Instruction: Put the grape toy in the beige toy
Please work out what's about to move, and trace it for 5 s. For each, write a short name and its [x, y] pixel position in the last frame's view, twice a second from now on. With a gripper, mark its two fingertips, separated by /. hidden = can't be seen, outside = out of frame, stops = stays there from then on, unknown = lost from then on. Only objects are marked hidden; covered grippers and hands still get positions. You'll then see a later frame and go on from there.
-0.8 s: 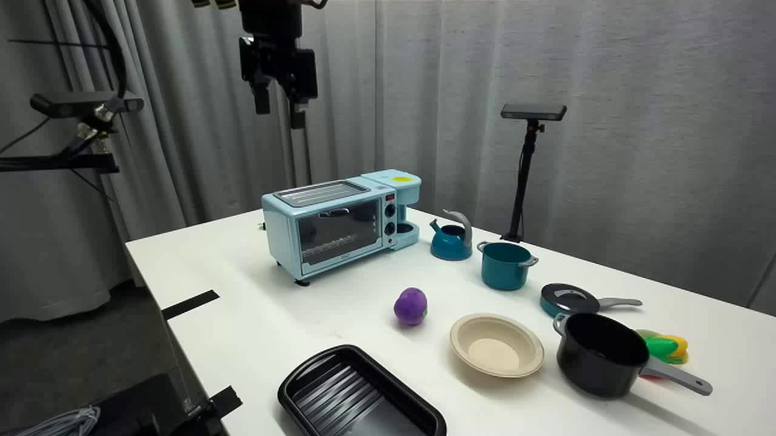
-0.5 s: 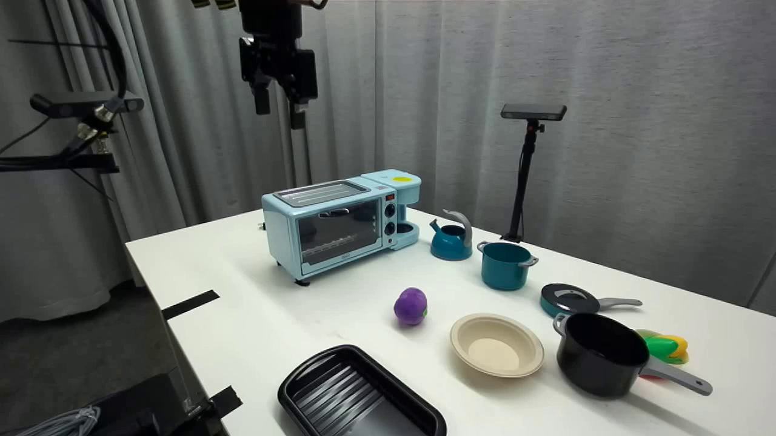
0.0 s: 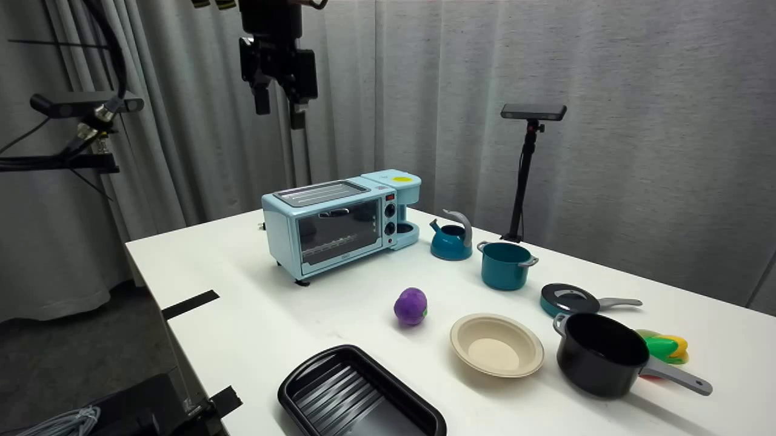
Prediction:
gripper: [299, 127]/[267, 114] [299, 127]/[267, 114] [302, 129]/[270, 116] [346, 149]/[314, 137] [410, 195]/[374, 181] [445, 255]/[408, 236] [447, 257]/[410, 238] [441, 272]/[405, 253] [436, 306]/[402, 284] [441, 324]/[408, 301] [431, 322]/[414, 308]

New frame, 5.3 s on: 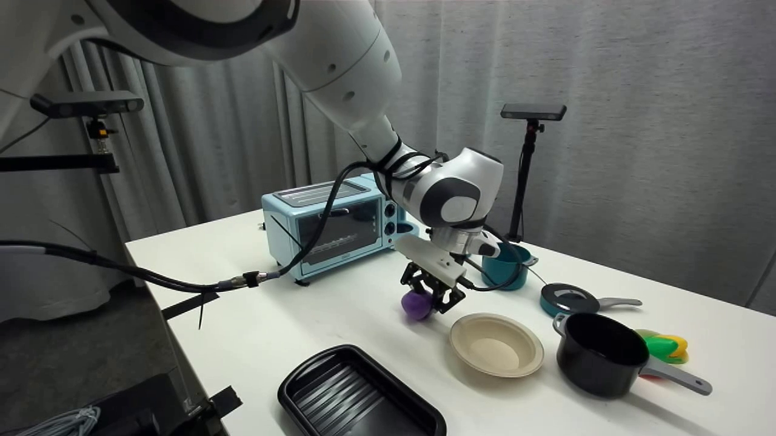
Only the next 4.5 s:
purple grape toy: [418, 304] [405, 263] [425, 216] [483, 226] [523, 272] [509, 310] [470, 332] [463, 334] stops
beige bowl: [497, 346] [497, 346] [497, 346] [497, 346] [497, 346] [497, 346] [481, 342] stops
gripper: [427, 318]/[418, 311] [411, 282]/[411, 282] [431, 225]/[431, 225] [504, 241]/[504, 241] [538, 297]/[538, 297] [520, 332]/[520, 332] [518, 338]/[501, 326] [515, 313]/[477, 291] [515, 299]/[474, 277] [514, 299]/[473, 278]

